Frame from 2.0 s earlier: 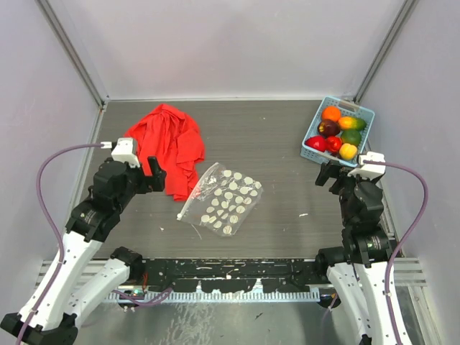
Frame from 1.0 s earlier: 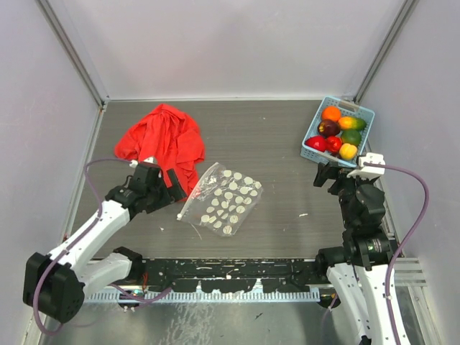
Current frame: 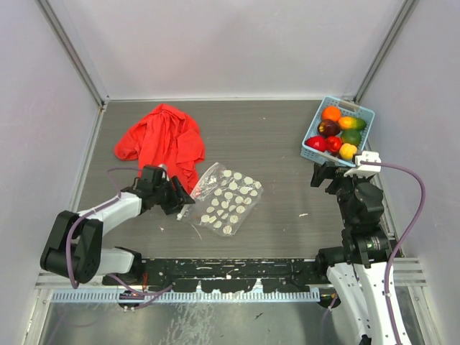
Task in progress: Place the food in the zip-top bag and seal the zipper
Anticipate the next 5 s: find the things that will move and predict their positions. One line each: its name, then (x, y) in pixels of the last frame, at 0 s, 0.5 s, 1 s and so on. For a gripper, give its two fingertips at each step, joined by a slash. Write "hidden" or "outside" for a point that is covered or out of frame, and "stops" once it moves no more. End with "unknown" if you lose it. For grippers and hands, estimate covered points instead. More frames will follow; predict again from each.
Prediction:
clear zip-top bag with white dots: (222, 199) (223, 193) (218, 178) (199, 161) (210, 160) (217, 166) (220, 171) (221, 174) (221, 178) stops
robot's left gripper: (184, 208)/(193, 202) (188, 205)/(189, 205) (187, 182)/(187, 182) (189, 164)/(189, 164) (199, 168)/(199, 168) (210, 177)/(210, 177) (213, 180)/(213, 180) (217, 187)/(221, 189) (209, 179)/(228, 191) (215, 176)/(235, 188) (212, 174)/(231, 185)
robot's right gripper: (316, 163)/(345, 166) (311, 164)/(340, 165) (291, 163)/(315, 162) (256, 163)/(275, 165) (234, 153)/(250, 162) (230, 151)/(243, 162) (227, 157)/(236, 166) (233, 166)/(233, 166) (235, 169)/(236, 169) stops

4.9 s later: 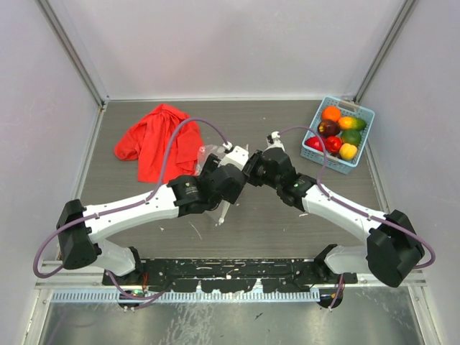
clear zip-top bag with white dots: (221, 180) (223, 179) (222, 179) (221, 178) (220, 179) (215, 182) stops
robot's left gripper: (214, 174)/(234, 185) (205, 174)/(222, 183) (206, 177)/(218, 183) (217, 181)/(217, 181) (218, 181)/(218, 181) (205, 172)/(206, 172) (200, 171)/(200, 171) (203, 177)/(203, 178) (203, 178)/(205, 179) (206, 171)/(213, 174) (208, 169)/(208, 169)
robot's right gripper: (234, 172)/(234, 172) (235, 173)/(236, 174) (236, 175)/(236, 175) (232, 176)/(235, 177) (223, 179)/(231, 182) (234, 184)/(240, 186) (233, 185)/(241, 186) (227, 177)/(238, 177) (233, 172)/(234, 172) (229, 169)/(229, 169) (230, 172)/(233, 172)

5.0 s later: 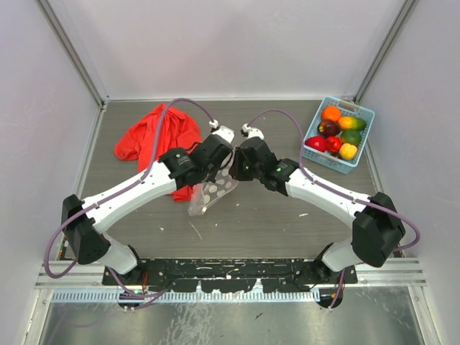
robot's left gripper: (208, 169)/(208, 169) (200, 163)/(201, 163) stops
robot's right gripper: (230, 172)/(233, 172) (244, 170)/(249, 170) (233, 170)/(244, 170) (226, 164)/(244, 162) (256, 145)/(278, 145) (296, 135)/(319, 142) (311, 139)/(332, 150) (308, 142)/(327, 153) (308, 143)/(325, 152) (310, 139)/(329, 147) (308, 129)/(326, 138)

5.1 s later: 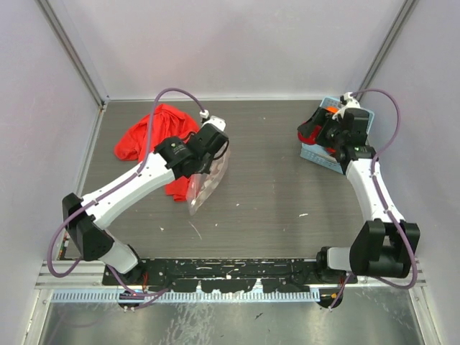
clear zip-top bag with white dots: (208, 177) (208, 179) (209, 181) (211, 183) (208, 186) (201, 188) (196, 186) (195, 186) (200, 187) (210, 192) (219, 193)
bright red apple: (309, 134) (281, 139) (252, 144) (238, 150) (232, 157) (227, 165) (224, 176) (224, 177) (226, 180) (230, 176) (238, 178)
robot's left gripper: (200, 162)/(200, 162) (200, 166)/(200, 166) (203, 166)/(203, 166) (208, 167)/(209, 167) (211, 168)/(211, 168) (209, 168)/(210, 168) (214, 166)/(215, 166) (217, 168)/(217, 168) (224, 174)/(225, 174) (232, 177)/(232, 177) (230, 177)/(230, 177)
robot's right gripper: (299, 129)/(318, 136) (263, 138)/(279, 141) (243, 143)/(255, 145) (231, 148)/(240, 150) (224, 153)/(234, 156) (221, 164)/(232, 165) (216, 178)/(228, 172) (215, 185)/(226, 171) (217, 191)/(226, 172) (218, 186)/(230, 168) (232, 187)/(245, 170)

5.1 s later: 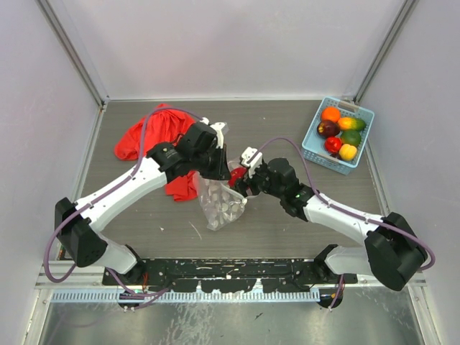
clear zip-top bag with white dots: (220, 193) (221, 192) (219, 191) (216, 189) (216, 179) (214, 176) (213, 178) (210, 179) (205, 180) stops
bright red apple: (239, 178) (228, 184) (216, 183) (206, 181) (210, 174) (208, 174) (208, 177) (207, 179) stops
robot's left gripper: (230, 177)/(230, 177) (228, 177)/(228, 177) (226, 178)/(226, 178) (225, 177)/(225, 177) (212, 171)/(212, 171) (197, 163)/(197, 163) (196, 169)/(196, 169) stops
robot's right gripper: (231, 187)/(245, 169) (227, 183)/(242, 163) (234, 171)/(253, 155) (242, 176)/(258, 171) (242, 166)/(242, 166) (240, 159)/(241, 159) (235, 161)/(241, 160) (251, 143)/(268, 141) (295, 133)/(317, 134) (322, 137)/(343, 141) (322, 144)/(342, 148)

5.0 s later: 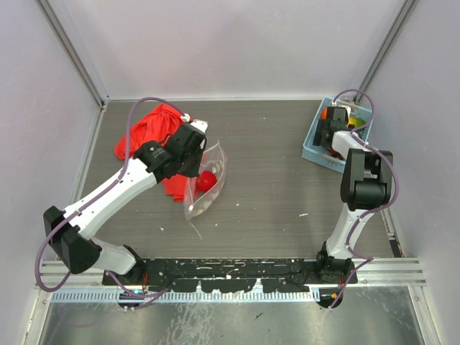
small red-orange tomato: (333, 146) (333, 146) hidden hidden hidden (296, 142) (257, 148) (227, 153) (213, 162) (217, 169) (216, 172)
robot's right gripper: (322, 144)/(342, 148) (322, 144)/(340, 148) (316, 148)/(332, 152) (316, 147)/(333, 152) (318, 142)/(336, 148) (283, 144)/(300, 146) (243, 156)/(260, 155) (214, 163)/(229, 161) (205, 171)/(219, 170) (207, 180)/(222, 178) (211, 184)/(225, 177)

